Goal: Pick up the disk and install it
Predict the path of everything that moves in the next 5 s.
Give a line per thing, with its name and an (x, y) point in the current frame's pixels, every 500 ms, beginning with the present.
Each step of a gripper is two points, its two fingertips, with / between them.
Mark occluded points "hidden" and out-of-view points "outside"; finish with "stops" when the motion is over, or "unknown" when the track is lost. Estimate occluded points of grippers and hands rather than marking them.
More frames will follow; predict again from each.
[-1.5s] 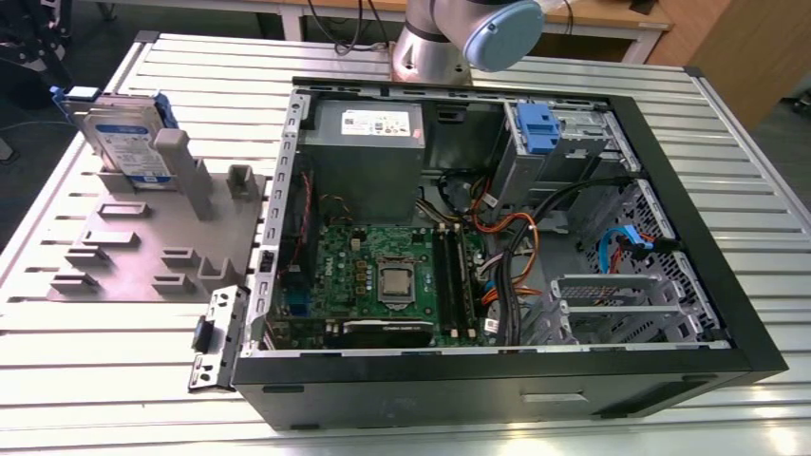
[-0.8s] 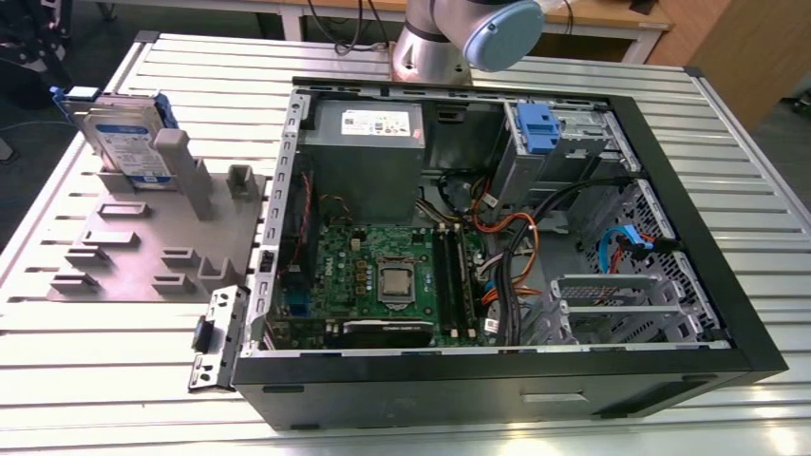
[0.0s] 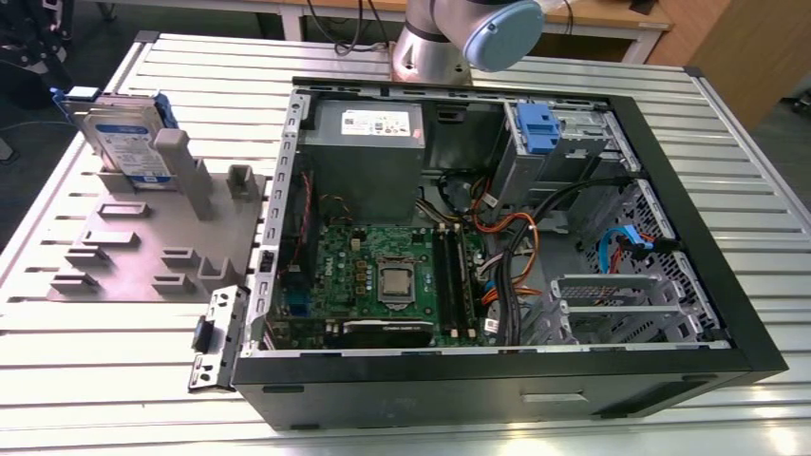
gripper: (62, 85)/(62, 85) (63, 86)/(63, 86) (63, 86)/(63, 86) (66, 84)/(66, 85) (71, 81)/(71, 82) (77, 78)/(68, 85) (82, 75)/(63, 91) (87, 74)/(63, 97) (89, 79)/(67, 102) (90, 84)/(69, 107) (92, 88)/(72, 111)

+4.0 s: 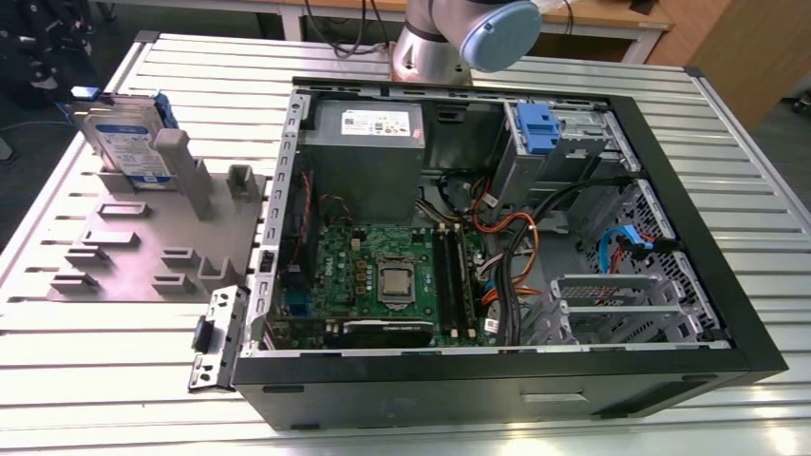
gripper: (89, 79)/(67, 102) (90, 84)/(69, 107) (92, 88)/(72, 111) (96, 94)/(76, 117) (99, 98)/(79, 122) (100, 99)/(82, 123) (99, 102)/(84, 121) (100, 104)/(85, 122) (102, 107)/(87, 125) stops

